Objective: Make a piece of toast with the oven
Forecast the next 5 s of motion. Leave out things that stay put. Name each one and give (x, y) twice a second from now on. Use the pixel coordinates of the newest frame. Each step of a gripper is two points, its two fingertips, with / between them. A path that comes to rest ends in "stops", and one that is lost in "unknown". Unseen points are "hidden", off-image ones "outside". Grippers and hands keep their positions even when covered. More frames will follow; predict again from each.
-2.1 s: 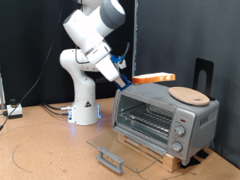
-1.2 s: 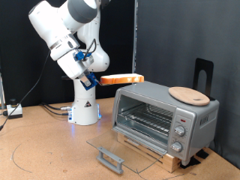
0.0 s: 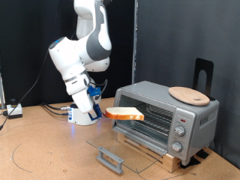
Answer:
slice of bread: (124, 114) (137, 117) (147, 120) (149, 121) (150, 117) (151, 112) (149, 116) (148, 116) (150, 113) (151, 111) (149, 112)
spatula with blue grip block: (97, 112) (111, 114) (123, 117) (125, 120) (127, 114) (129, 108) (127, 110) (126, 111) (127, 108) (128, 106) (123, 107)
gripper: (95, 116)/(96, 112) (110, 119)/(109, 115) (123, 120)/(120, 117) (124, 124)/(120, 121) (127, 116)/(122, 114) (131, 110)/(125, 109) (128, 113)/(122, 112) (127, 113)/(121, 113) (128, 114)/(122, 113) (129, 109)/(123, 109) (125, 108)/(119, 108)

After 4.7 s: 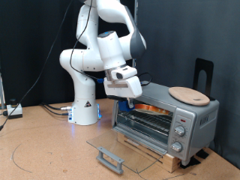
slice of bread: (151, 109) (148, 114) (145, 118) (145, 120) (144, 120) (144, 120) (145, 120) (146, 120) (148, 119) (152, 117) (155, 116)
spatula with blue grip block: (129, 105) (120, 108) (111, 111) (108, 112) (107, 111) (108, 108) (107, 107) (108, 111) (110, 114) (117, 113) (122, 112)
gripper: (130, 107)/(124, 107) (119, 111)/(113, 111) (112, 113)/(106, 113) (108, 115)/(103, 114) (106, 115)/(101, 115) (110, 110)/(105, 108) (102, 111)/(97, 109) (102, 118)/(98, 115) (111, 117)/(106, 115) (118, 116)/(113, 114) (123, 116)/(117, 114)

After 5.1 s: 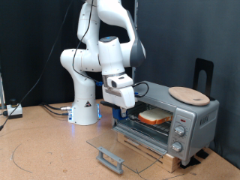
spatula with blue grip block: (122, 112) (112, 110) (107, 108) (110, 88) (113, 78) (123, 75) (129, 75) (135, 73) (141, 73) (143, 78) (142, 82)
gripper: (123, 116)/(118, 114) (112, 114)/(109, 112) (106, 111)/(104, 108) (111, 91)/(107, 90) (114, 80)/(109, 80) (123, 78)/(119, 76) (131, 76)/(129, 74) (133, 75)/(131, 71) (141, 76)/(138, 74) (143, 79)/(140, 77) (145, 80)/(140, 75)

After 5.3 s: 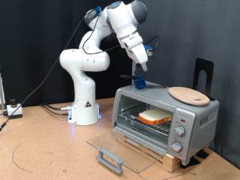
gripper: (145, 69)/(139, 66) (141, 69)/(137, 66) (131, 75)/(131, 69) (117, 80)/(120, 74) (105, 84)/(110, 78) (101, 90)/(109, 80) (93, 95)/(107, 81) (93, 101)/(107, 85) (82, 115)/(98, 99) (85, 113)/(99, 97) (81, 127)/(96, 113)

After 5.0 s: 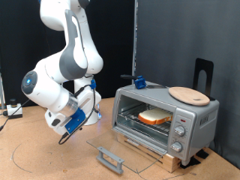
glass oven door with handle: (125, 151) (125, 151) (125, 151) (125, 151) (125, 151) (125, 147) (126, 139) (132, 128) (142, 120) stops
gripper: (81, 127)/(96, 113) (86, 127)/(97, 110) (80, 140)/(91, 123) (80, 150)/(92, 132) (87, 151)/(98, 135) (96, 140)/(104, 124) (95, 125)/(101, 107) (105, 113)/(109, 95) (113, 103)/(116, 85) (112, 104)/(118, 87) (105, 107)/(113, 91)

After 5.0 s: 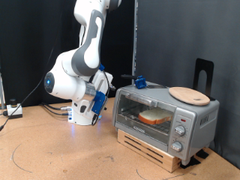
gripper: (105, 107)/(113, 91) (107, 111)/(113, 92) (105, 117)/(112, 98) (112, 114)/(115, 93) (122, 123)/(126, 102) (130, 127)/(132, 104) (139, 144)/(143, 121) (140, 139)/(143, 116) (153, 151)/(156, 129) (164, 160)/(167, 138) (169, 162)/(171, 141)

